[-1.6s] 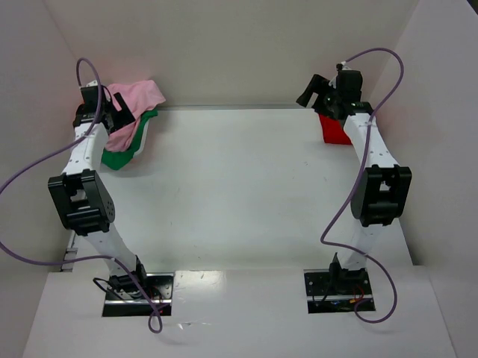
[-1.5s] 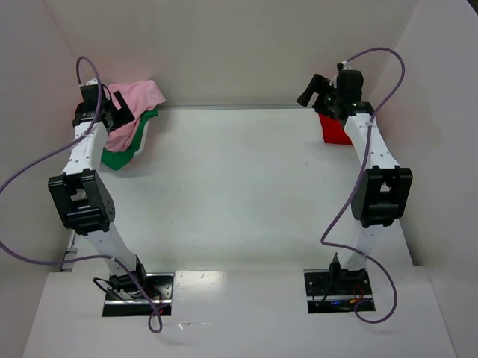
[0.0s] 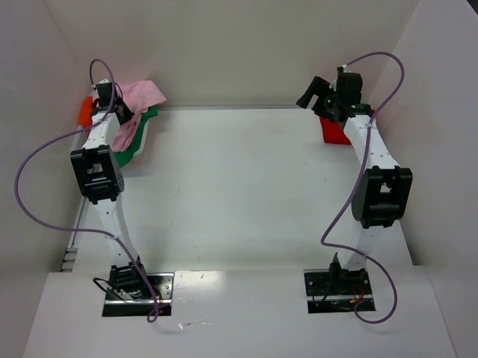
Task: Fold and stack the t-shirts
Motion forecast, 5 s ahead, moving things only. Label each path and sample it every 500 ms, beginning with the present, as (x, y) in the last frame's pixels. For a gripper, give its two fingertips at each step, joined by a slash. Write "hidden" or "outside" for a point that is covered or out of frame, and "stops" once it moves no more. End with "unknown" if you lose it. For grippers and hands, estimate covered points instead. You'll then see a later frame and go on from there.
pink t-shirt: (128, 112) (178, 130) (227, 148) (245, 161) (224, 161) (233, 157) (243, 154) (280, 133) (285, 134) (286, 140) (286, 141)
robot's left gripper: (127, 118)/(128, 118) (140, 77)/(140, 77) (237, 70)/(237, 70) (230, 98)/(230, 98) (227, 129)/(227, 129) (236, 110)/(236, 110) (237, 110)/(237, 110) (204, 121)/(223, 121) (230, 147)/(247, 147) (252, 141)/(262, 141) (256, 152)/(265, 154)
robot's right gripper: (298, 103)/(317, 112) (292, 97)/(310, 106) (285, 98)/(302, 107) (297, 103)/(312, 111) (291, 134)/(307, 143) (250, 147)/(266, 146) (254, 135)/(254, 135) (277, 76)/(277, 76) (285, 65)/(285, 65) (285, 84)/(285, 84) (286, 88)/(286, 88)

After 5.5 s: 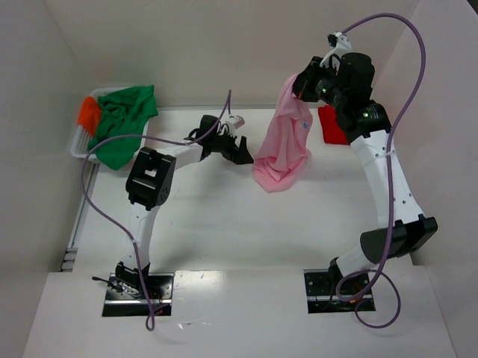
pink t-shirt: (286, 139) (285, 138) (285, 134) (277, 118) (250, 81) (242, 77) (238, 100) (231, 131) (245, 163) (250, 192) (253, 182)
robot's left gripper: (242, 154)/(253, 161) (250, 147)/(262, 155) (261, 152)/(267, 156) (238, 141)/(238, 141) (161, 33)/(161, 33) (140, 14)/(140, 14) (136, 33)/(136, 33) (114, 73)/(114, 73) (112, 87)/(112, 87) (168, 132)/(168, 132) (183, 137)/(183, 137)
robot's right gripper: (289, 81)/(289, 81) (282, 82)/(282, 82) (282, 77)/(282, 77) (299, 52)/(299, 52) (321, 33)/(321, 33) (336, 20)/(336, 20) (343, 34)/(343, 34) (336, 82)/(336, 82) (358, 82)/(358, 82) (311, 133)/(311, 133) (299, 149)/(299, 149)

